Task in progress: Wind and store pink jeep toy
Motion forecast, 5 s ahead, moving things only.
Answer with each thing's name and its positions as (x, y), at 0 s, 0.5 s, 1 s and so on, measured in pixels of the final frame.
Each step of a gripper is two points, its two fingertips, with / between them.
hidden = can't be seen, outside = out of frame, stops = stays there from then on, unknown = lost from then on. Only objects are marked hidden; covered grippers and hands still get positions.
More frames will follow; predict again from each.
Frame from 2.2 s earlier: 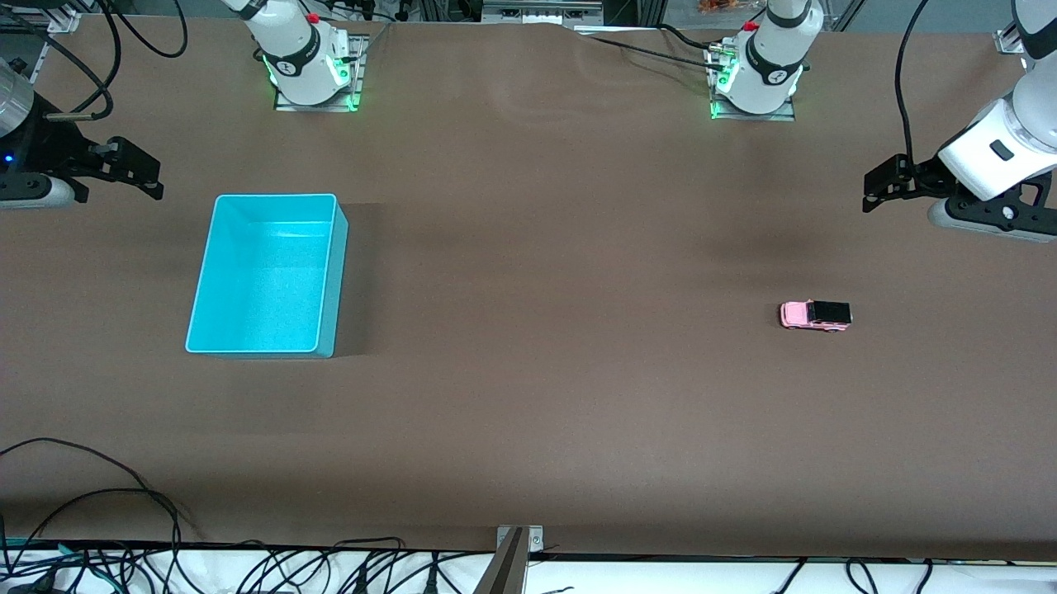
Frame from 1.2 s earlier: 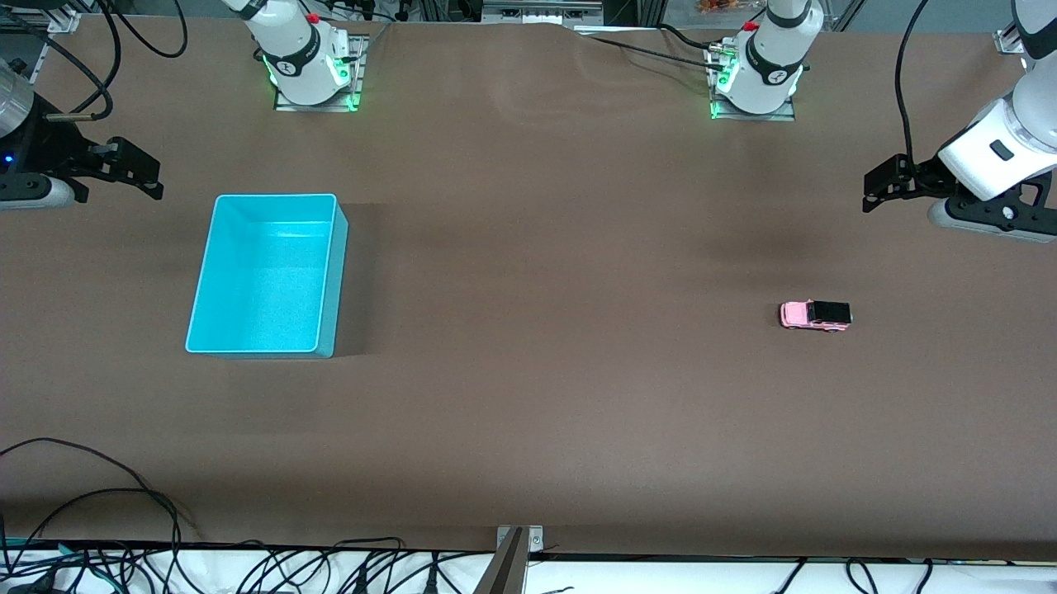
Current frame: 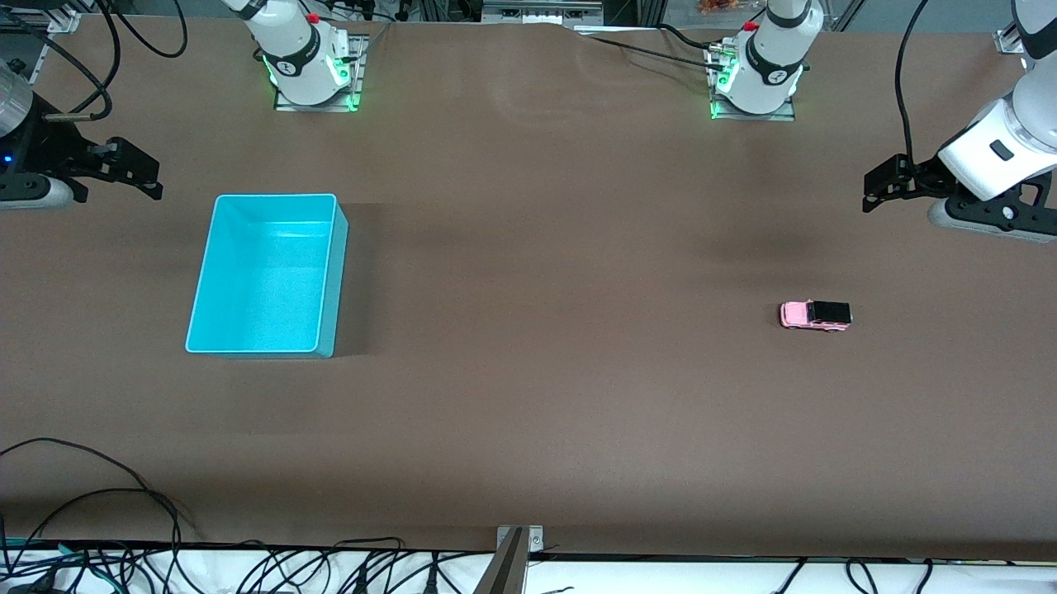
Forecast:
robot's left gripper: (868, 205)/(931, 217) (867, 204)/(931, 216) (867, 205)/(931, 215) (863, 203)/(926, 217) (854, 216)/(909, 245) (871, 228)/(903, 277) (877, 272)/(888, 324) (849, 299)/(852, 344) (830, 292)/(831, 335) (821, 290)/(822, 331) (818, 302)/(818, 325)

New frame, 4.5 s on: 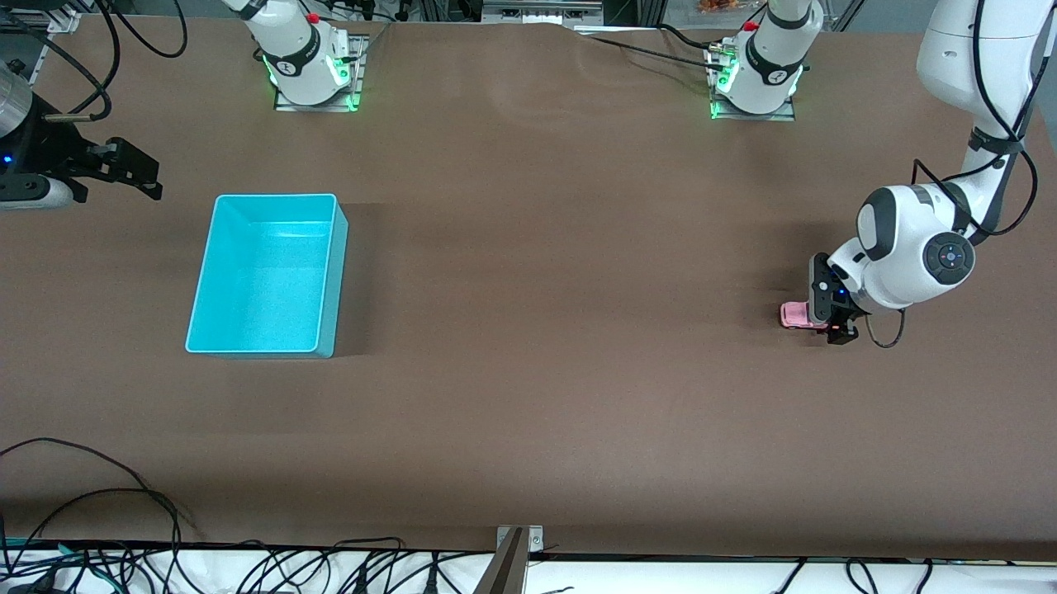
pink toy jeep: (816, 315) (816, 314) (822, 314) (860, 315) (904, 314) (918, 314) (914, 314) (883, 313) (809, 311) (697, 308) (560, 305)
robot's left gripper: (821, 290)/(822, 331) (818, 303)/(818, 325) (820, 302)/(820, 325) (861, 303)/(864, 325) (911, 303)/(915, 325) (921, 303)/(925, 325) (921, 303)/(924, 325) (917, 298)/(922, 339) (926, 276)/(933, 323) (905, 254)/(915, 305) (871, 238)/(891, 291)

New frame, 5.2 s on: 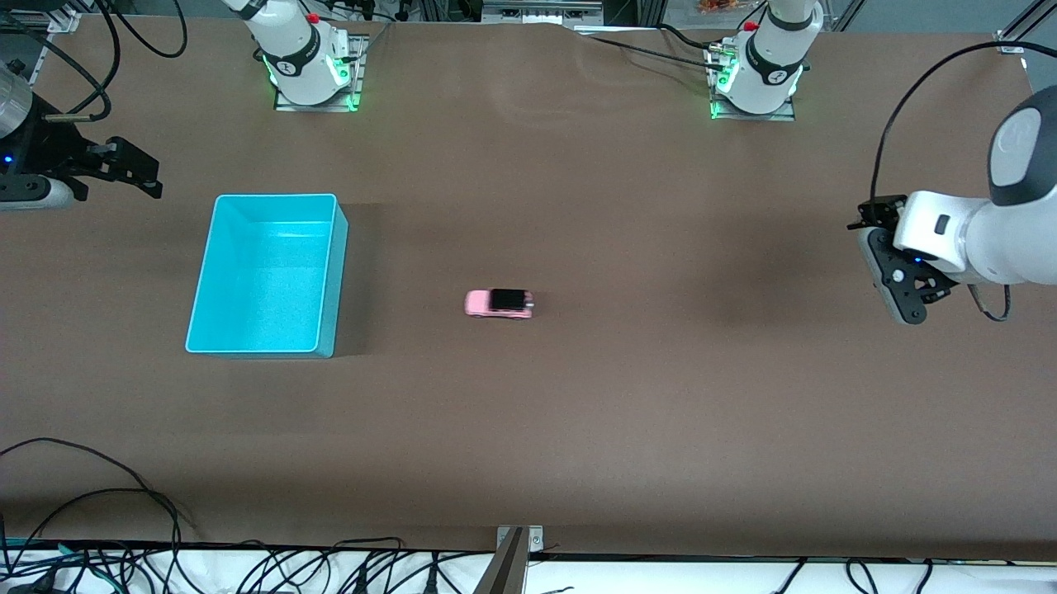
pink toy jeep: (499, 304) (370, 297) (370, 297) (370, 297) (370, 297) (370, 297) (370, 298) (370, 299) (352, 297) (273, 274) (257, 254)
robot's left gripper: (855, 226)/(880, 279) (814, 196)/(852, 241) (800, 193)/(846, 227) (784, 186)/(836, 215) (835, 253)/(894, 269) (832, 236)/(892, 248) (831, 205)/(890, 213) (832, 202)/(893, 210) (835, 206)/(897, 214) (841, 209)/(902, 216) (847, 212)/(908, 218)
robot's right gripper: (88, 194)/(156, 191) (86, 187)/(154, 185) (112, 188)/(178, 181) (182, 242)/(230, 204) (276, 295)/(290, 244) (343, 314)/(345, 269) (365, 316)/(367, 274) (370, 314)/(370, 290) (350, 311)/(349, 286) (252, 284)/(253, 256) (259, 268)/(259, 243)

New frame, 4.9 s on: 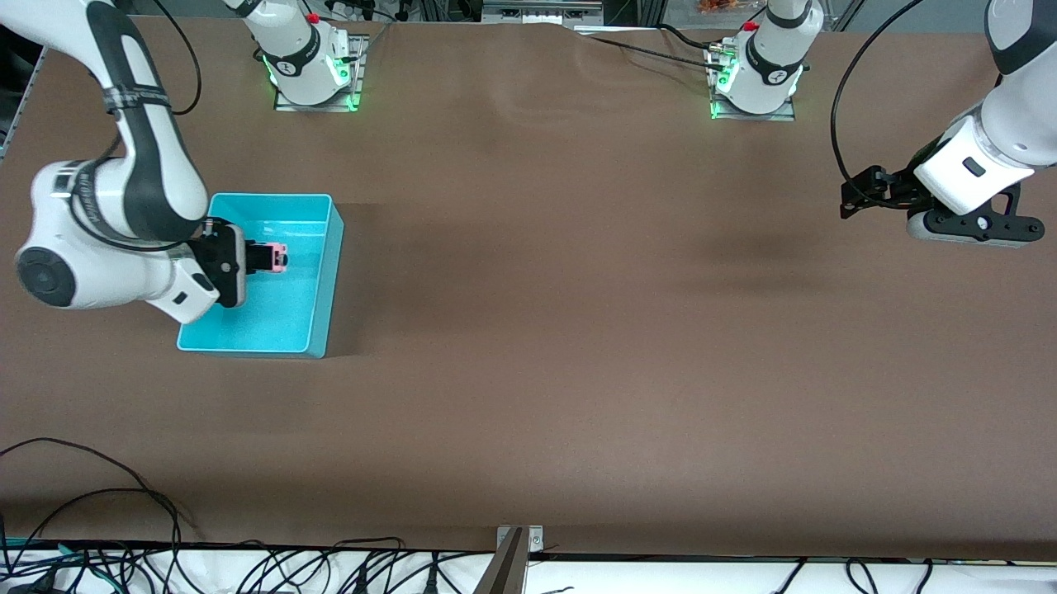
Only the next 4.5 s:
pink toy jeep: (253, 257) (276, 241) stops
robot's left gripper: (845, 211)/(906, 218) (883, 211)/(947, 215) (883, 203)/(947, 206) (900, 190)/(968, 194) (895, 191)/(963, 196) (893, 192)/(960, 197) (892, 193)/(960, 198) (896, 199)/(964, 203) (901, 199)/(969, 202) (906, 200)/(975, 202)
robot's right gripper: (250, 269)/(250, 243) (273, 250)/(274, 227) (271, 256)/(273, 222) (227, 283)/(237, 235) (153, 288)/(195, 246) (90, 255)/(156, 239) (74, 228)/(142, 226) (72, 173)/(142, 175) (73, 194)/(141, 196) (75, 196)/(143, 198)

